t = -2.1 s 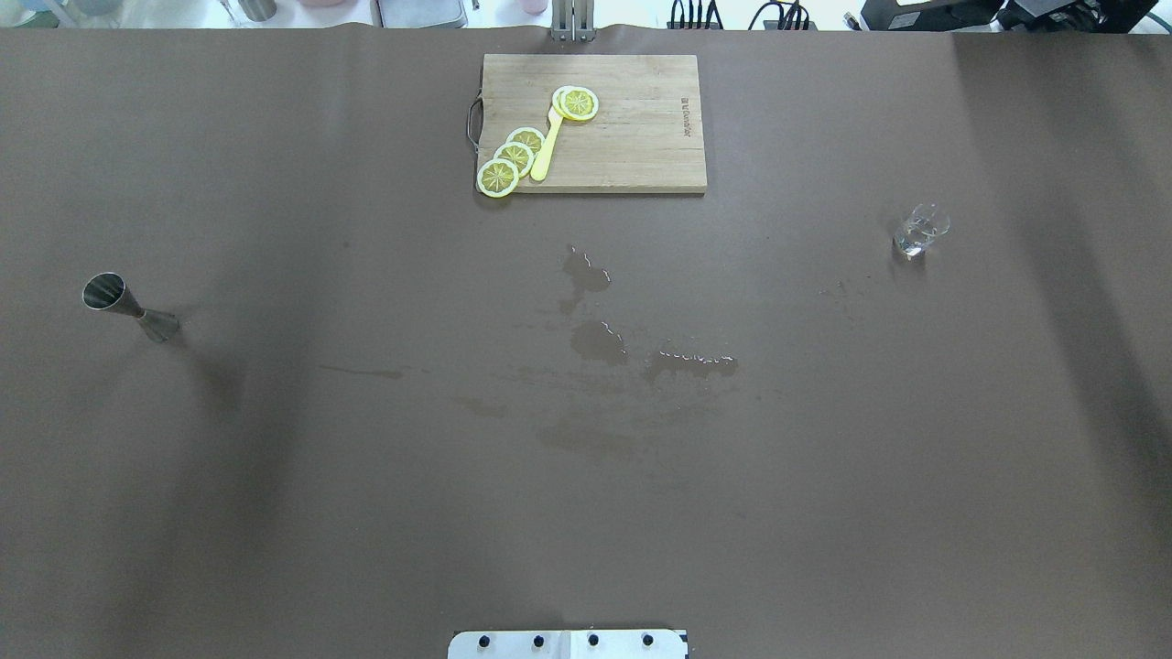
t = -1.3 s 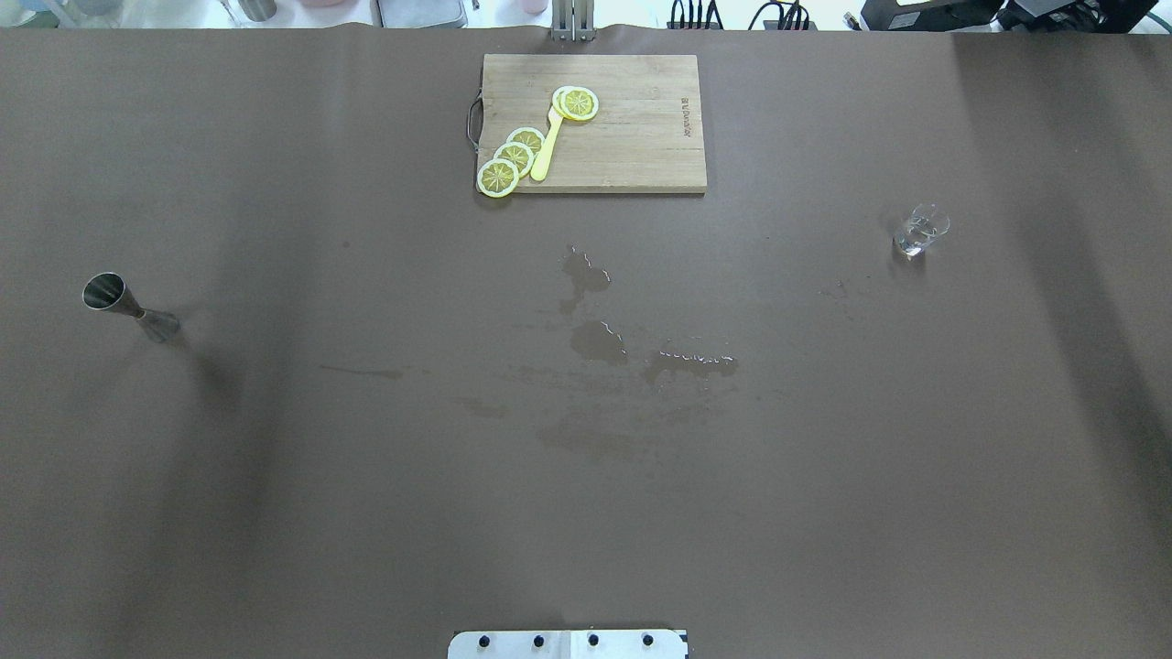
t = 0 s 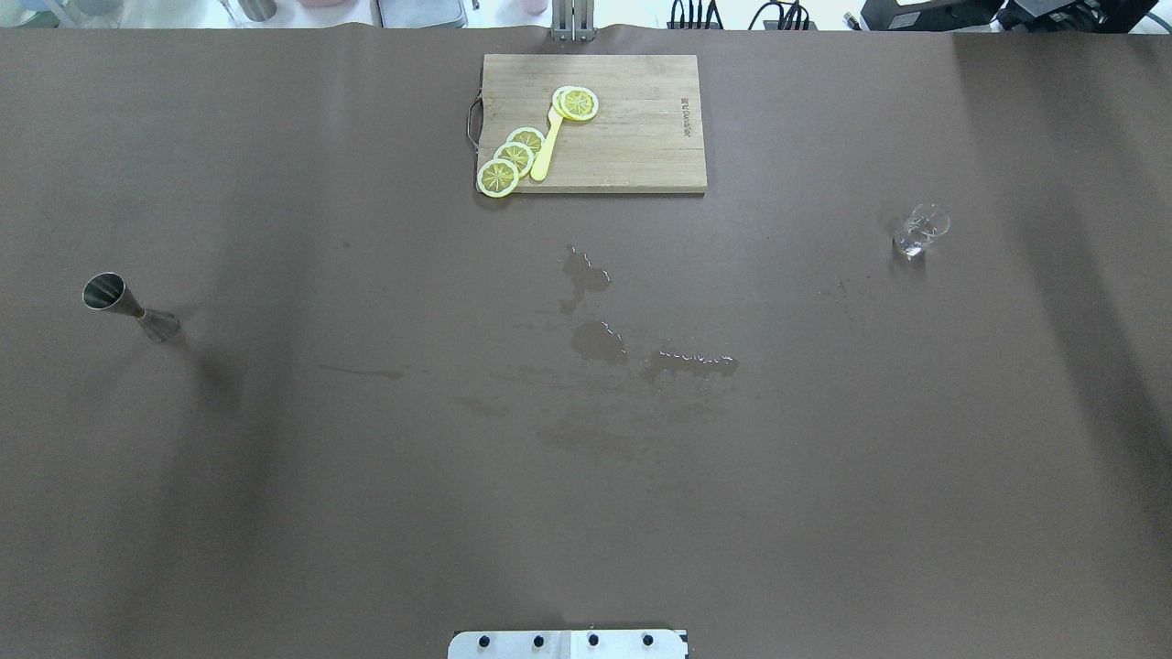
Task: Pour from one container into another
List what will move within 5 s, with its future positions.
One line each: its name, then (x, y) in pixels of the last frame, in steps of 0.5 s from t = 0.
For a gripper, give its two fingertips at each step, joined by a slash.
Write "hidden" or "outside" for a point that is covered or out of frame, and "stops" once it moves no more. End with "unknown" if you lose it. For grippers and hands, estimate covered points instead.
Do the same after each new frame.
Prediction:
robot's right gripper: outside outside outside outside outside outside outside outside (1146, 146)/outside (1105, 184)/(1133, 137) (1063, 254)/(1066, 197)

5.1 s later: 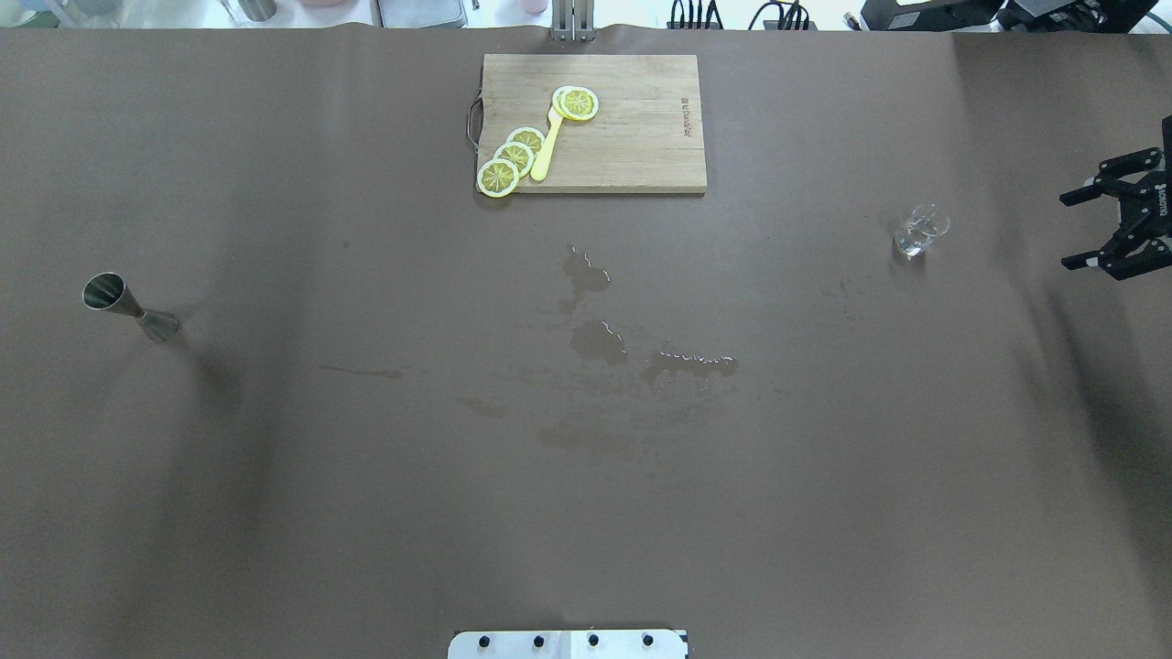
robot's left gripper: outside outside outside outside outside outside outside outside outside outside/(44, 218) outside
robot's right gripper: (1061, 265)/(1058, 205) (1054, 266)/(1042, 204) (1016, 239)/(1004, 180) (981, 245)/(967, 188) (965, 237)/(951, 179) (946, 248)/(931, 191) (929, 255)/(914, 199) (923, 258)/(909, 205) (919, 255)/(907, 209) (915, 249)/(907, 218) (921, 243)/(914, 214)

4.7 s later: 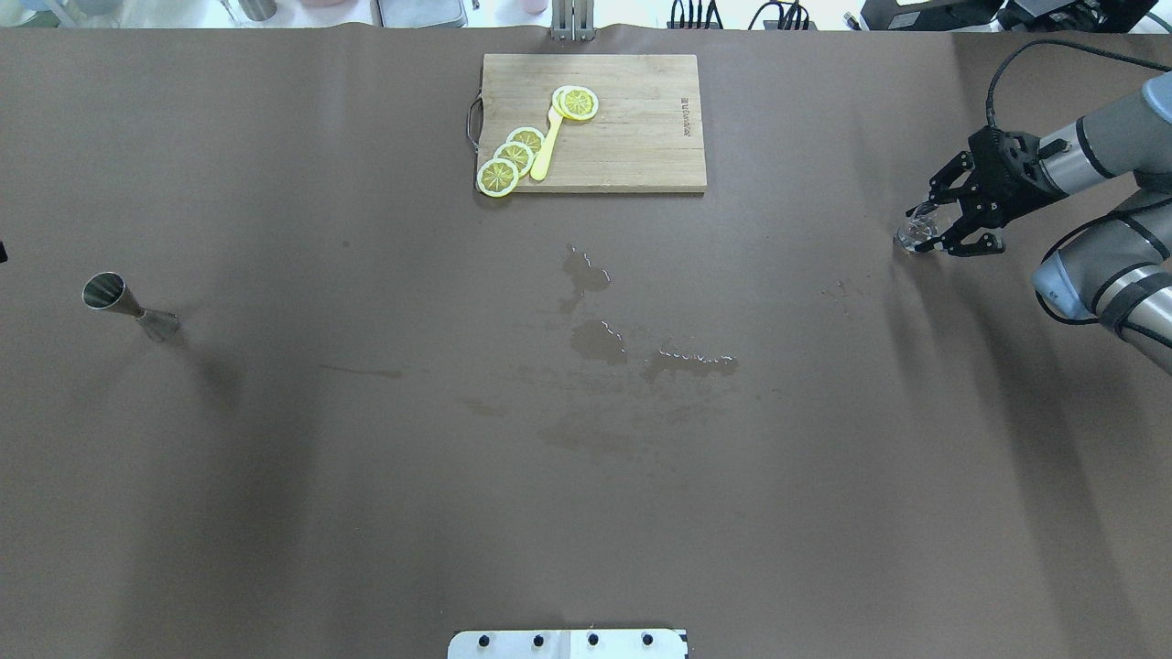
clear glass measuring cup: (925, 229) (932, 218) (937, 200) (933, 170) (923, 165) (907, 160) (909, 166) (912, 171) (917, 168) (922, 163) (936, 157)
robot's left gripper: outside/(7, 246) outside outside outside/(13, 380) (10, 351)/(74, 398) (31, 364)/(90, 410) (60, 364)/(125, 400) (57, 375)/(131, 404) (70, 395)/(144, 408) (60, 391)/(134, 396) (87, 353)/(161, 350)
robot's right gripper: (915, 248)/(908, 219) (926, 236)/(919, 206) (927, 208)/(921, 178) (919, 190)/(913, 159) (907, 187)/(901, 154) (892, 182)/(889, 149) (898, 191)/(895, 158) (901, 193)/(897, 160) (901, 189)/(897, 155) (907, 184)/(905, 150) (921, 183)/(919, 150)

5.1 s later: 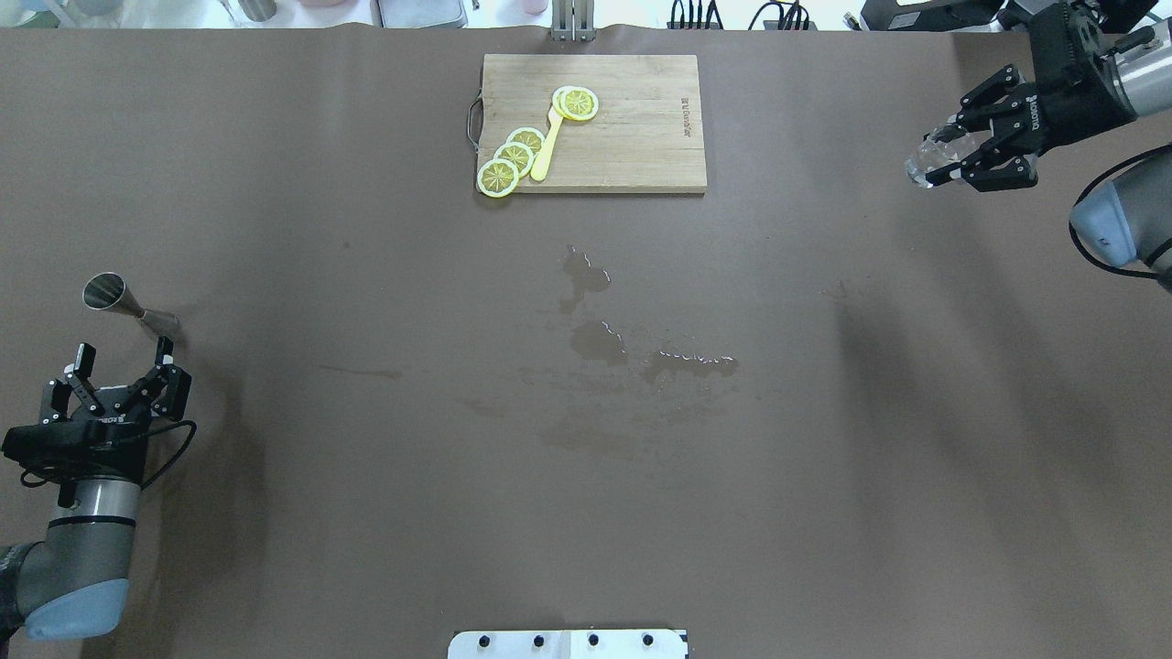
steel double jigger: (130, 308) (130, 308) (130, 308) (133, 305) (158, 294) (247, 264) (413, 211) (524, 160) (547, 141) (548, 134) (550, 128)
clear glass measuring cup: (939, 156) (943, 147) (942, 138) (941, 136) (939, 137) (938, 133) (929, 120) (900, 100) (855, 91) (796, 87) (737, 83)
robot's left gripper: (90, 344)/(164, 338) (83, 309)/(153, 297) (94, 299)/(151, 286) (123, 286)/(150, 280) (161, 271)/(176, 268) (301, 227)/(317, 225) (447, 179)/(463, 178) (516, 156)/(532, 157) (551, 106)/(567, 108) (553, 108)/(569, 112) (538, 118)/(553, 121)
robot's right gripper: (924, 180)/(923, 147) (929, 166)/(928, 133) (930, 160)/(928, 125) (929, 160)/(926, 126) (927, 160)/(923, 125) (924, 154)/(921, 120) (916, 138)/(913, 103) (901, 122)/(899, 87) (846, 108)/(846, 72) (797, 103)/(799, 68) (746, 102)/(748, 66)

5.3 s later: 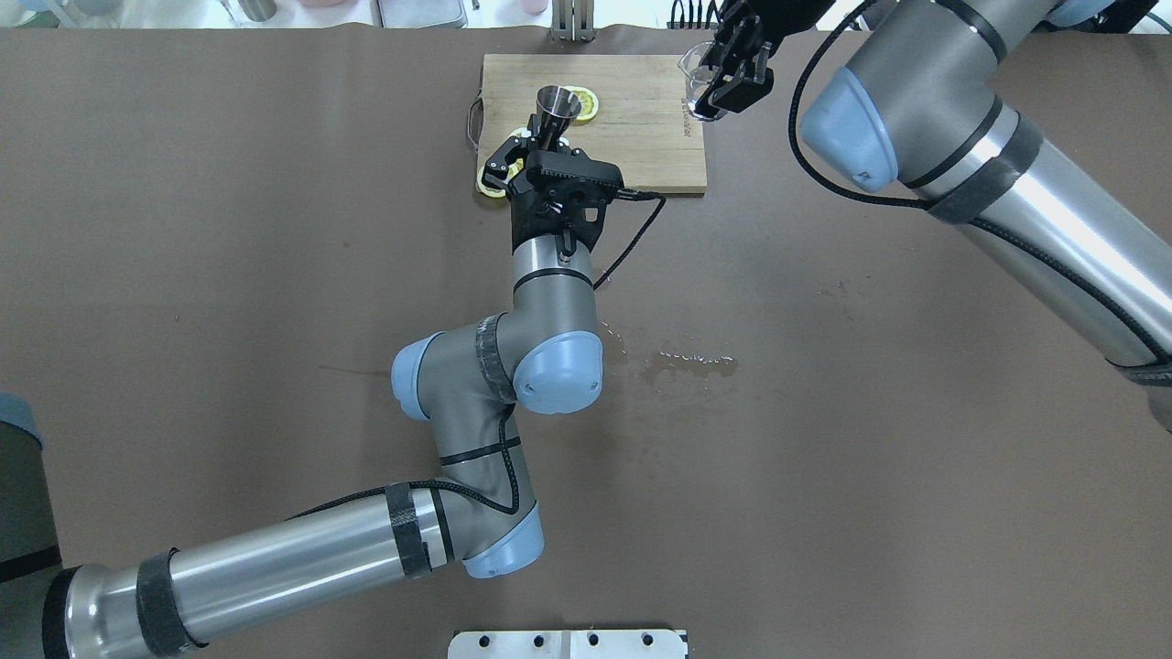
steel double jigger: (551, 124) (545, 128) (534, 134) (524, 139) (526, 137) (526, 137) (526, 137) hidden hidden hidden hidden
clear glass measuring cup: (705, 81) (679, 79) (638, 87) (600, 95) hidden hidden hidden hidden hidden hidden hidden
robot's left gripper: (535, 120)/(550, 123) (521, 128)/(536, 131) (511, 133)/(527, 136) stops
robot's right gripper: (706, 112)/(709, 75) (655, 108)/(657, 70) (624, 117)/(624, 79) (605, 131)/(605, 94) (586, 131)/(585, 95) (584, 125)/(581, 89) (600, 124)/(595, 89) (599, 123)/(594, 89) (589, 114)/(584, 81) (587, 118)/(581, 86) (589, 129)/(582, 98)

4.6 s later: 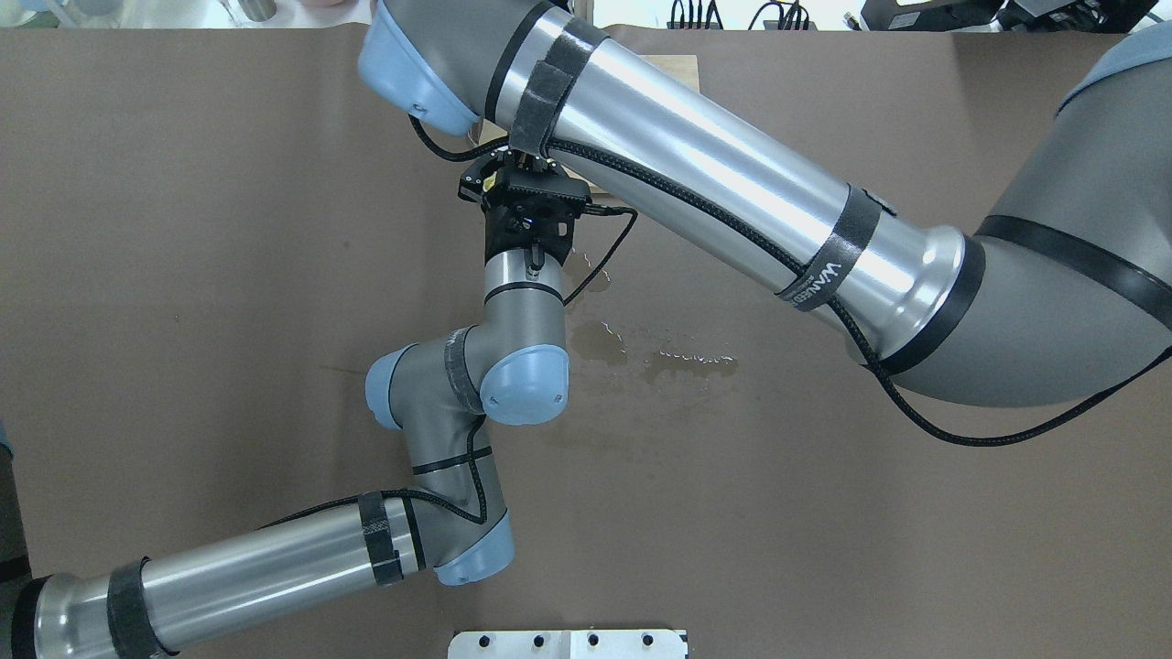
clear glass measuring cup: hidden hidden (587, 100) (592, 98) (593, 93) (577, 77) hidden hidden hidden (786, 35) (819, 75)
robot's right gripper: (587, 120)/(581, 88) (590, 129)/(582, 98) (591, 131)/(581, 101) (596, 129)/(585, 100) (599, 121)/(588, 92) (576, 100)/(563, 69) (553, 92)/(543, 59) (624, 30)/outside (727, 23)/outside (785, 61)/(778, 21) (812, 105)/(809, 64)

